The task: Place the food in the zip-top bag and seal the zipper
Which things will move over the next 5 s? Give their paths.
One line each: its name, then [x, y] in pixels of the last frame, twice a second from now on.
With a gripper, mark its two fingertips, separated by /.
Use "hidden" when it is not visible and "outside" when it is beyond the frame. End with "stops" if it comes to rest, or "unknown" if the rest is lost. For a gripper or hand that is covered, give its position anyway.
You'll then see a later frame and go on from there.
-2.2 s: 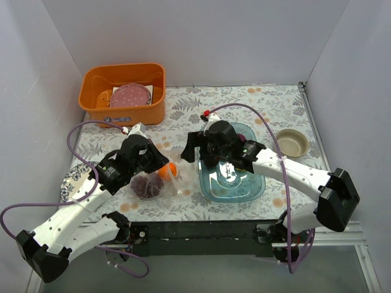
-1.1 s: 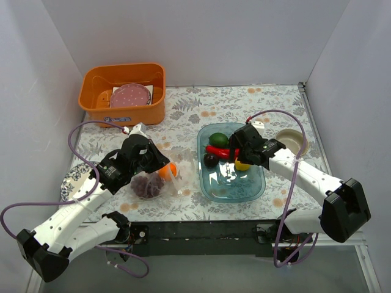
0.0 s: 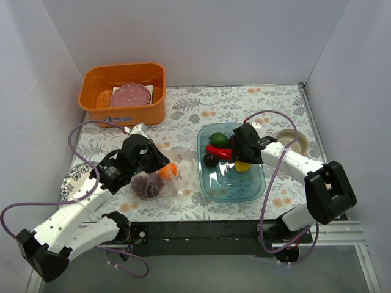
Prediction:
yellow lemon: [242, 164] [243, 171] [244, 176] [244, 177] [244, 178] [240, 176] [225, 166] [203, 165] [181, 169] [169, 176] [167, 182]
robot's right gripper: [236, 159]/[251, 160] [232, 168]/[249, 168] [233, 171]/[250, 169] [233, 174]/[250, 171] [235, 178]/[252, 175] [237, 178]/[251, 177] [221, 165]/[233, 165] [201, 167]/[211, 167] [178, 170]/[187, 168] [164, 175]/[173, 172] [176, 170]/[188, 164]

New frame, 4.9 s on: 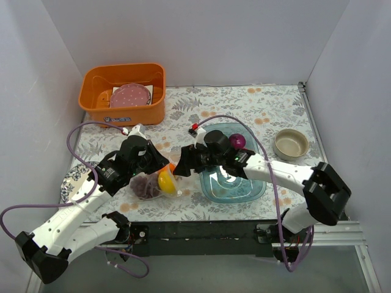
dark round plum: hidden [211, 161] [211, 161] [210, 161] [210, 161] [217, 168] [219, 171] [214, 168] [212, 167] [212, 165] [212, 163]
robot's right gripper: [173, 172]/[184, 167] [202, 165]/[219, 161] [211, 157]/[229, 156] [204, 159]/[220, 159] [205, 160]/[217, 160] [214, 168]/[225, 167] [218, 175]/[233, 173] [213, 171]/[228, 168] [205, 167]/[221, 165] [206, 167]/[218, 166] [207, 164]/[219, 162]

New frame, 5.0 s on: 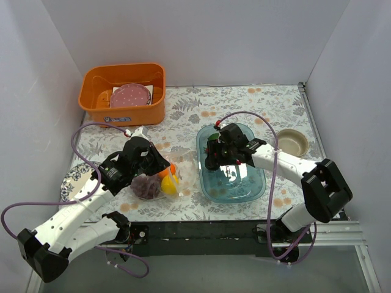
dark round plum: [212, 163] [211, 160] [195, 166] [179, 170] [165, 173] [157, 180] [154, 182] stops
robot's right gripper: [207, 164]/[219, 162] [208, 159]/[220, 157] [197, 162]/[208, 162] [175, 173]/[184, 172] [163, 171]/[171, 170] [164, 169]/[175, 167] [198, 154]/[216, 153] [218, 152]/[237, 151] [210, 142]/[227, 139] [209, 145]/[225, 139] [208, 151]/[222, 144]

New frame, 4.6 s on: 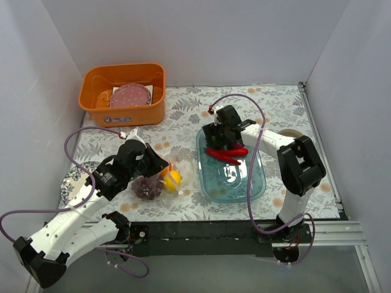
green lime: [216, 141] [214, 142] [213, 142] [212, 143] [211, 143] [213, 146] [213, 150] [213, 151] [205, 148] [187, 163] [171, 166]
red chili pepper: [222, 156] [223, 157] [223, 159] [223, 159] [223, 159] [224, 163] [225, 168] stops
robot's right gripper: [209, 146]/[225, 139] [207, 149]/[222, 143] [205, 145]/[220, 137] [205, 148]/[219, 140] [206, 148]/[218, 140] [209, 152]/[220, 146] [209, 154]/[221, 149] [208, 154]/[221, 149] [200, 152]/[213, 148] [180, 171]/[192, 166] [166, 171]/[176, 166]

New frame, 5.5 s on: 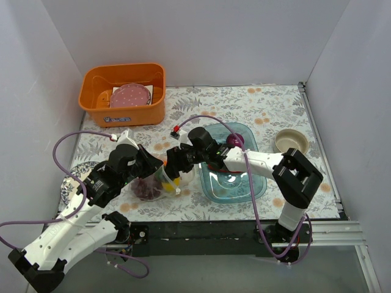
purple onion: [235, 141] [235, 141] [235, 141] [235, 141] [234, 142] [232, 145] [227, 145] [222, 144] [220, 143] [219, 143] [217, 143]
robot's right gripper: [162, 177]/[171, 171] [166, 172]/[178, 164] [204, 151]/[223, 146] [223, 142]/[242, 142] [222, 138]/[241, 137] [223, 144]/[239, 143] [219, 152]/[235, 150] [216, 152]/[233, 149] [217, 138]/[234, 138] [215, 143]/[228, 144] [215, 144]/[225, 145]

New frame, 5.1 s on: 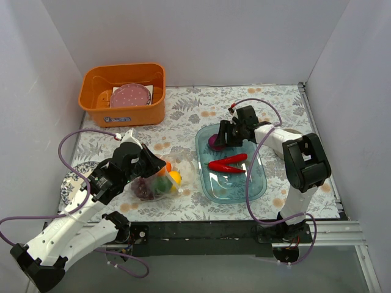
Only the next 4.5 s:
purple onion: [216, 143] [219, 143] [221, 142] [224, 143] [225, 148] [209, 156] [187, 166] [176, 164] [168, 165] [158, 171]
robot's right gripper: [215, 144]/[225, 145] [214, 143]/[228, 144] [215, 143]/[227, 144] [219, 145]/[230, 146] [220, 150]/[232, 150] [204, 160]/[216, 159] [181, 172]/[192, 169] [162, 162]/[172, 160] [157, 170]/[166, 167] [153, 171]/[162, 166]

